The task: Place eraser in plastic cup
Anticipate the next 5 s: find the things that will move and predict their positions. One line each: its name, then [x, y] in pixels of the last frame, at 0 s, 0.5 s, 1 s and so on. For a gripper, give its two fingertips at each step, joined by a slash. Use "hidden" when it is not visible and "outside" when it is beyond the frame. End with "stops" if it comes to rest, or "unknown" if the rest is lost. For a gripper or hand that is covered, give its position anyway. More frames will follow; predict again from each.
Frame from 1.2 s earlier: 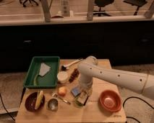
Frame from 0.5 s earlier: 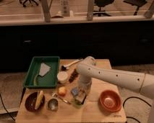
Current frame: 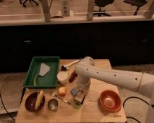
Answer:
rectangular whiteboard eraser: [80, 97] [81, 98] [81, 98] [79, 100] [77, 102] [76, 102] [74, 100] [68, 94] [63, 96] stops
green plastic cup: [77, 103] [76, 104] [75, 104] [74, 104] [74, 105] [73, 104] [73, 103] [73, 102] [74, 109] [81, 118] [88, 122]
red-yellow apple: [62, 91] [62, 91] [62, 91] [62, 91] [62, 91] [62, 91] [62, 91] [61, 91] [57, 90] stops
robot's right gripper: [85, 95]/[80, 93] [83, 94]/[82, 94] [83, 94]/[82, 94] [81, 96]/[80, 96] [81, 100]/[74, 97] [84, 101]/[68, 96] stops

